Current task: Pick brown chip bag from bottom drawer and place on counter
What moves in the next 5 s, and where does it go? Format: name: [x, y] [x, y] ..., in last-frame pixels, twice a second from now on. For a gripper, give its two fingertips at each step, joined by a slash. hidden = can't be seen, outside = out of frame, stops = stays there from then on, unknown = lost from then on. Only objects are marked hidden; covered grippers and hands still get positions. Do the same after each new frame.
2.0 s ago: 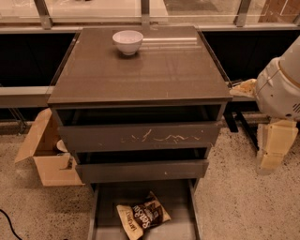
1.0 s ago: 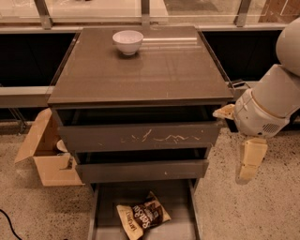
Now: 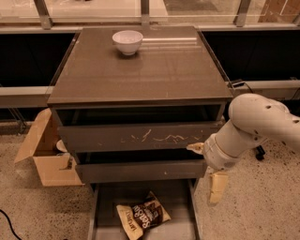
robot gripper: [187, 148]/[212, 205] [181, 150]/[205, 208] [172, 157]/[192, 212] [163, 163]/[181, 216] [159, 167]/[177, 218] [155, 170]/[173, 219] [150, 176]/[167, 223] [149, 178]/[167, 223] [147, 181]/[166, 226] [145, 186]/[165, 229] [145, 188]/[163, 231]

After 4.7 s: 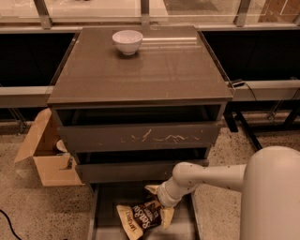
robot gripper: [145, 187]/[165, 230] [145, 188]/[162, 231] [146, 191]/[163, 233] [147, 193]/[163, 233] [146, 193]/[163, 232] [144, 191]/[160, 228] [142, 191]/[158, 228] [140, 196]/[156, 227] [143, 202]/[152, 221] [146, 205]/[150, 217] [148, 206]/[151, 215]

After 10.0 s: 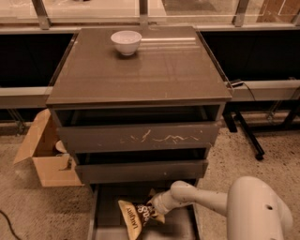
brown chip bag: [141, 214] [141, 215] [141, 214] [143, 213] [146, 210] [148, 209] stops
robot gripper: [147, 207]/[151, 216] [148, 207]/[151, 216] [147, 206]/[152, 217] [145, 202]/[153, 220] [140, 194]/[155, 227] [142, 192]/[159, 230] [146, 192]/[163, 233] [150, 193]/[166, 236] [152, 191]/[167, 234] [153, 189]/[168, 233] [153, 188]/[166, 229]

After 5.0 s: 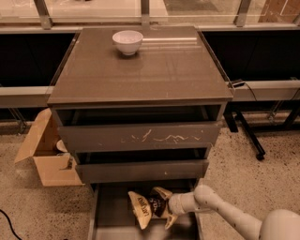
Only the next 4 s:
robot gripper: [153, 188]/[166, 229] [152, 196]/[158, 219] [152, 204]/[155, 212] [149, 208]/[151, 213] stops

